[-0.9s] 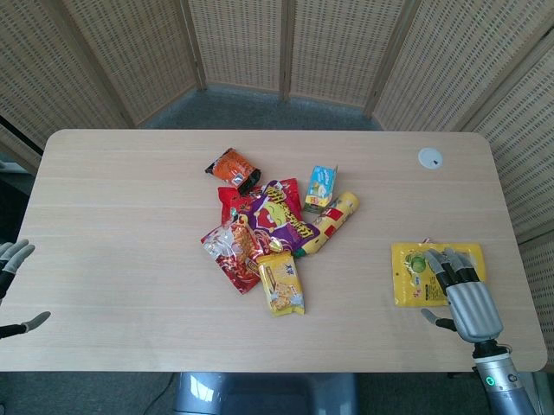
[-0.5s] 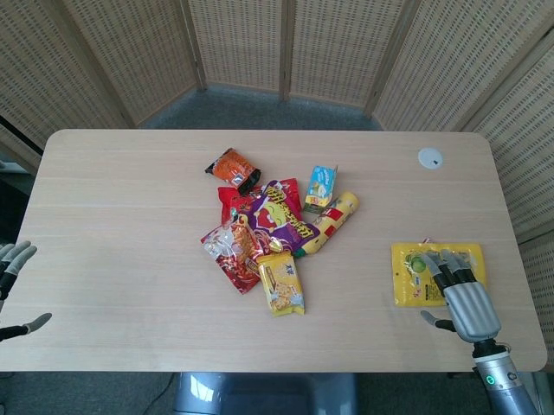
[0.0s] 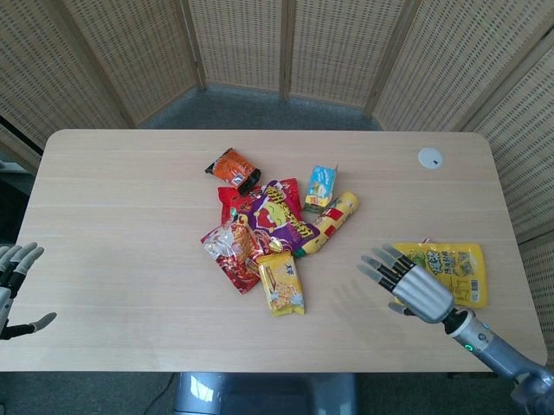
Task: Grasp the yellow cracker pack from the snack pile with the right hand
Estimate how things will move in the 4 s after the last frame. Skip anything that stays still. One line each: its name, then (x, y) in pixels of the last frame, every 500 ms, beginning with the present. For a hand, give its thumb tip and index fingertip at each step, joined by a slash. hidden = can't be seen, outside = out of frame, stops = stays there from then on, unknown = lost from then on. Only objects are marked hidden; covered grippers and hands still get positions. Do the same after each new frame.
yellow cracker pack: (281, 283) (281, 283) (281, 283) (281, 283) (281, 283) (283, 283) (290, 284) (293, 277) (287, 265)
left robot hand: (56, 313)/(44, 249) (52, 307)/(38, 244) (51, 305)/(36, 242) (50, 303)/(36, 241) (49, 302)/(34, 240) (48, 302)/(32, 239) (50, 303)/(34, 240) (53, 304)/(38, 241) (55, 306)/(42, 242)
right robot hand: (389, 304)/(357, 266) (323, 314)/(298, 305) (293, 310)/(272, 312) (287, 304)/(265, 306) (283, 303)/(259, 305) (281, 301)/(257, 300) (287, 299)/(265, 295) (289, 292)/(267, 285) (284, 282)/(261, 275)

